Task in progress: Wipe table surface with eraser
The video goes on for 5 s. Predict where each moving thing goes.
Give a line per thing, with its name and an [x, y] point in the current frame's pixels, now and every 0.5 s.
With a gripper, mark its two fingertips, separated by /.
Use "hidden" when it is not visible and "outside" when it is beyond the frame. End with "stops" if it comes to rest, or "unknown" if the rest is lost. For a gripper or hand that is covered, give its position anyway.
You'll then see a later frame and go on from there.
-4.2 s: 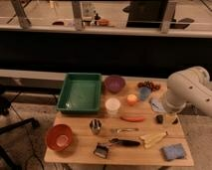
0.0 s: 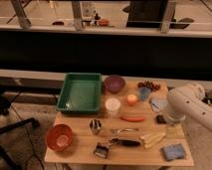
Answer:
robot's right gripper: [169, 136]/[160, 113] [167, 140]/[158, 117] [165, 143]/[155, 120] [165, 139]/[157, 116] [181, 128]/[175, 107] [184, 126]/[179, 105] [177, 127]/[172, 106] [175, 126]/[170, 105] [173, 126]/[169, 105] [171, 128]/[166, 107] [169, 128]/[165, 108]

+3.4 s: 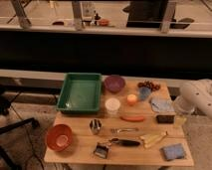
robot's right gripper: [176, 126]/[171, 105] [173, 126]/[169, 105] [171, 127]/[167, 107] [169, 128]/[165, 108] [170, 128]/[166, 108] [171, 129]/[166, 109] [170, 127]/[166, 111] [168, 127]/[165, 113] [168, 126]/[165, 116] [167, 121]/[167, 119] [169, 121]/[168, 119]

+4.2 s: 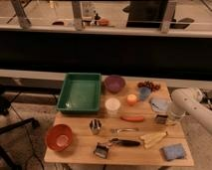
black eraser: [166, 120] [168, 121] [169, 121] [169, 120] [168, 119] [168, 119] [166, 119] [157, 119] [155, 121] [160, 124] [164, 124]
robot's right gripper: [167, 123]/[166, 117] [168, 121]/[168, 119] [169, 121]/[169, 120] [169, 119]/[169, 118] [168, 119]/[168, 117] [168, 119]/[168, 117] [167, 119]/[167, 117] [156, 117]/[156, 116] [151, 118]/[151, 117] [160, 122]/[159, 121] [164, 123]/[163, 121]

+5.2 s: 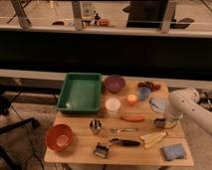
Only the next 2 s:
black eraser: [165, 124] [167, 121] [165, 119] [162, 119] [163, 122]
robot's right gripper: [165, 122]/[165, 121] [167, 121]/[167, 119] [165, 118]/[165, 116] [162, 117]/[161, 115] [162, 121]/[162, 119]

